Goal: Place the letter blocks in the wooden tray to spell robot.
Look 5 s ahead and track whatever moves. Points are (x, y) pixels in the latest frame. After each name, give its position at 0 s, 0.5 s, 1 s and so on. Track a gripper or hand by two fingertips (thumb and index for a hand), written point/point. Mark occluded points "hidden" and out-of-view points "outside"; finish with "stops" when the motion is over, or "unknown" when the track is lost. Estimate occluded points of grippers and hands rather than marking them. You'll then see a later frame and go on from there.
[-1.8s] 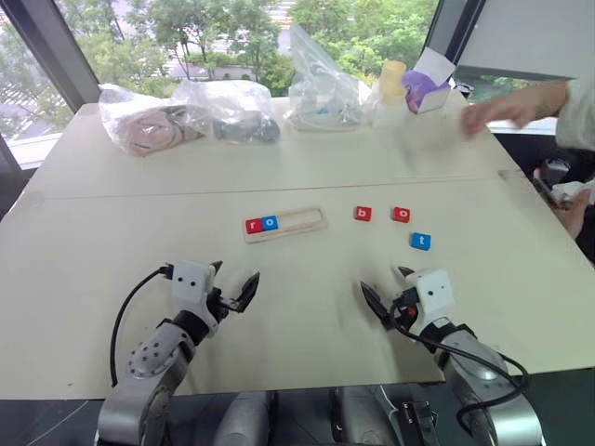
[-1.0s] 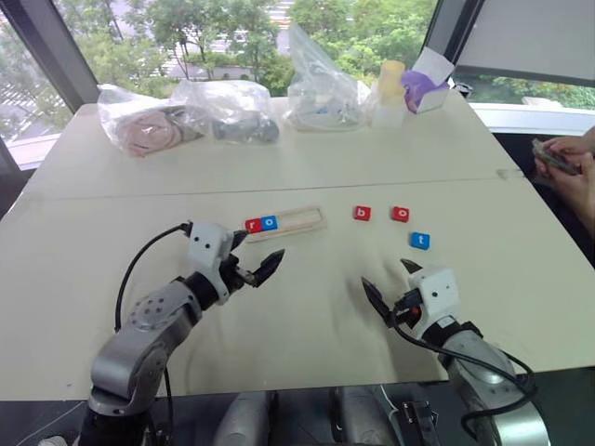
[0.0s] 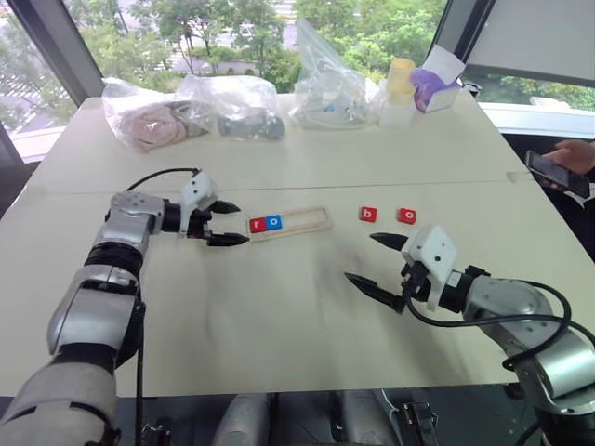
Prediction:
wooden tray: (289, 224) (289, 222) (289, 221) (289, 221) (289, 221) (291, 226) (306, 248) (323, 274) (334, 290) (334, 292) (333, 297)
red letter r block: (258, 225) (258, 223) (258, 222) (258, 222) (258, 222) (261, 227) (274, 247) (291, 271) (301, 286) (299, 290) (297, 294)
blue letter o block: (273, 222) (273, 220) (273, 219) (273, 219) (273, 219) (276, 224) (291, 246) (308, 270) (319, 286) (318, 289) (315, 293)
left gripper: (241, 209)/(250, 239) (248, 210)/(257, 240) (253, 210)/(263, 240) (255, 209)/(266, 238) (254, 211)/(266, 239) (258, 217)/(267, 243) (272, 236)/(279, 265) (288, 259)/(295, 290) (298, 273)/(305, 307) (297, 277)/(305, 311) (294, 279)/(300, 317)
right gripper: (344, 272)/(369, 235) (344, 278)/(370, 240) (343, 280)/(370, 242) (343, 283)/(370, 245) (345, 284)/(372, 247) (348, 283)/(376, 246) (348, 278)/(376, 241) (347, 273)/(375, 235) (346, 269)/(374, 231) (344, 268)/(371, 230) (342, 268)/(369, 230)
human hand on the left: (555, 145)/(536, 164) (552, 146)/(534, 164) (544, 148)/(531, 166) (538, 150)/(530, 168) (543, 152)/(534, 169) (541, 162)/(536, 179) (545, 164)/(538, 181) (552, 163)/(539, 181) (554, 162)/(538, 181) stops

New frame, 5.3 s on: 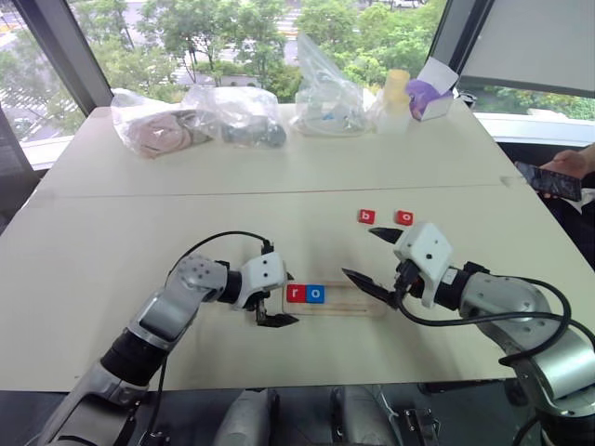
red letter r block: (297, 294) (288, 295) (288, 295) (288, 295) (287, 295) (284, 295) (286, 294) stops
red letter b block: (367, 216) (358, 214) (358, 214) hidden hidden (354, 211) (379, 238) (411, 278) (409, 287) stops
red letter o block: (404, 218) hidden hidden (397, 214) (395, 213) (392, 213) (394, 213) stops
dark smartphone: (549, 181) (538, 174) (540, 171) (541, 172) (537, 170) (533, 168) (535, 169) (540, 171) stops
left gripper: (294, 279)/(299, 320) (240, 276)/(248, 314) (247, 242)/(263, 276) (248, 237)/(265, 269) (250, 237)/(267, 269) (253, 239)/(271, 270) (260, 253)/(271, 293) (265, 262)/(270, 308) (267, 260)/(271, 306) (268, 257)/(273, 303) (267, 257)/(273, 301)
right gripper: (341, 268)/(368, 230) (340, 230)/(374, 209) (340, 212)/(383, 203) (331, 208)/(374, 203) (339, 210)/(368, 206) (345, 211)/(363, 208) (367, 241)/(387, 234) (395, 275)/(422, 263) (399, 293)/(424, 265) (417, 315)/(415, 273) (404, 304)/(401, 266)
human hand on the left: (554, 157)/(535, 180) (541, 151)/(527, 174) (545, 147)/(529, 173) (536, 156)/(530, 174) (530, 156)/(527, 174) (525, 155)/(522, 174) (528, 156)/(525, 174) (533, 156)/(530, 176) stops

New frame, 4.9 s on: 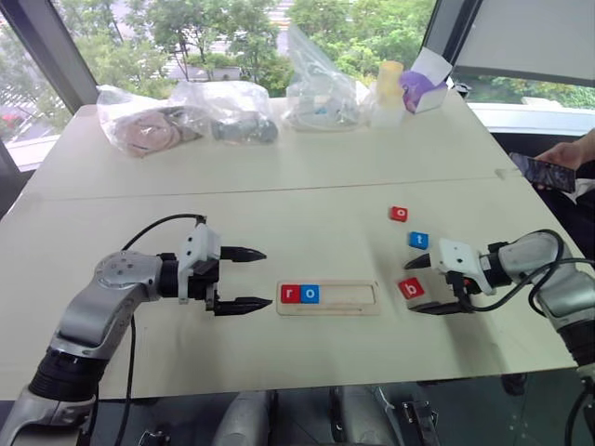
red letter b block: (410, 287) (389, 277) (341, 287) (329, 293) (329, 290) (329, 290) (329, 290) (328, 294) stops
left gripper: (267, 256)/(273, 301) (267, 258)/(273, 303) (273, 258)/(276, 307) (276, 256)/(280, 303) (278, 251)/(282, 299) (278, 256)/(282, 303) (278, 256)/(283, 304) (278, 256)/(283, 304) (277, 259)/(282, 307) (280, 255)/(284, 304) (281, 256)/(285, 305)
right gripper: (408, 308)/(404, 267) (388, 287)/(388, 266) (339, 297)/(340, 276) (327, 304)/(329, 282) (325, 309)/(327, 272) (327, 274)/(337, 237) (326, 273)/(337, 235) (322, 280)/(331, 242) (366, 193)/(400, 177) (378, 207)/(416, 201) (379, 221)/(415, 215)

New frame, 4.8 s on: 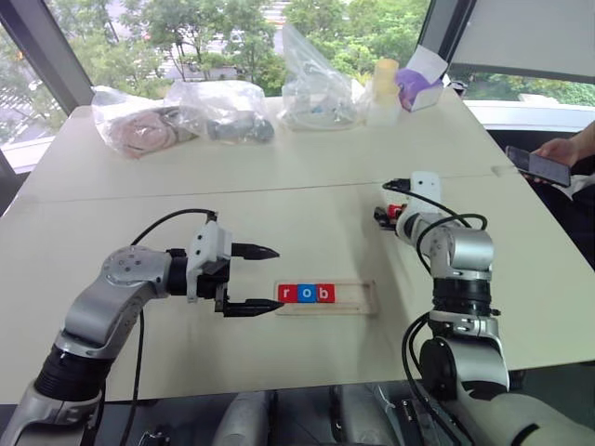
red letter o block: (396, 213) (402, 241) (409, 270) (415, 289) (418, 293) (416, 292) (390, 279) (361, 284) (351, 294) stops
dark smartphone: (539, 165) (542, 166) (545, 168) (549, 170) stops
left gripper: (280, 255)/(284, 304) (282, 257)/(286, 306) (283, 260)/(288, 307) (286, 259)/(291, 306) (289, 253)/(294, 300) (291, 249)/(297, 296) (288, 255)/(294, 303) (287, 260)/(291, 308) (286, 260)/(291, 308) (286, 257)/(292, 304) (288, 254)/(294, 302)
right gripper: (376, 209)/(414, 203) (385, 238)/(416, 232) (393, 268)/(419, 261) (406, 288)/(425, 269) (418, 299)/(425, 260) (417, 305)/(414, 274) (392, 290)/(391, 268) (363, 295)/(363, 272) (353, 305)/(353, 282) (352, 307)/(353, 284) (352, 306)/(351, 277)
human hand on the left: (533, 152)/(523, 174) (533, 153)/(525, 174) (533, 153)/(526, 174) (536, 152)/(530, 175) (539, 152)/(535, 177) (537, 156)/(534, 177) (536, 157)/(534, 177) (545, 164)/(536, 167) (555, 171)/(536, 160) (551, 167)/(536, 169) (550, 168)/(536, 162)

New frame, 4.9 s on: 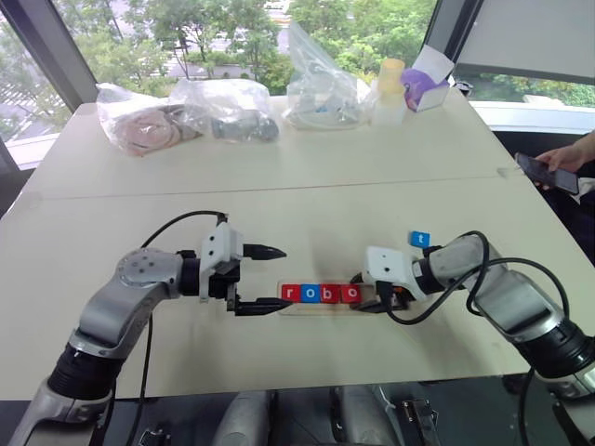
blue letter t block: (419, 240) hidden hidden (419, 240) (419, 240) (417, 247) (414, 259) (407, 286) (406, 289) (406, 289) (398, 284)
left gripper: (287, 255)/(293, 302) (292, 252)/(298, 300) (297, 250)/(303, 298) (298, 253)/(307, 301) (288, 264)/(295, 312) (283, 270)/(288, 318) (282, 272)/(285, 321) (286, 259)/(291, 306) (294, 253)/(300, 302) (294, 255)/(300, 303) (290, 258)/(297, 306)
right gripper: (351, 308)/(350, 281) (356, 296)/(357, 264) (360, 284)/(365, 248) (380, 244)/(400, 210) (391, 240)/(424, 224) (398, 246)/(430, 238) (403, 258)/(424, 253) (389, 285)/(421, 270) (397, 293)/(417, 258) (404, 301)/(411, 263) (399, 299)/(399, 267)
human hand on the left: (551, 169)/(535, 160) (545, 165)/(536, 168) (539, 161)/(536, 177) (537, 157)/(539, 184) (537, 154)/(540, 185) (538, 154)/(540, 185) (538, 156)/(540, 185) (535, 156)/(537, 184) (543, 166)/(537, 165) (540, 163)/(537, 174) (536, 154)/(537, 175)

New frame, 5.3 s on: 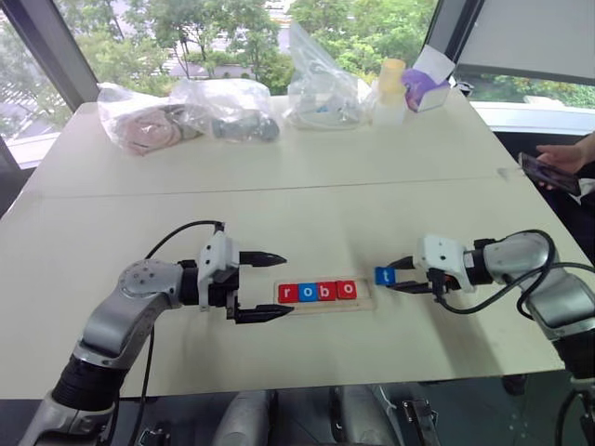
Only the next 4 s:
blue letter t block: (385, 276) (374, 286) (368, 289) (364, 289) (359, 290) (359, 290) (359, 290) (357, 286) (357, 285)
right gripper: (387, 287)/(387, 266) (377, 296)/(376, 275) (371, 299)/(370, 277) (367, 300)/(365, 278) (362, 300)/(360, 278) (360, 300)/(356, 266) (357, 300)/(352, 256) (352, 296)/(348, 254) (360, 302)/(357, 258)
human hand on the left: (536, 148)/(537, 162) (535, 160)/(539, 183) (537, 148)/(538, 160) (539, 147)/(538, 157) (540, 146)/(538, 155) (541, 147)/(538, 157) (540, 151)/(537, 160) (543, 158)/(538, 155) (548, 160)/(541, 154)

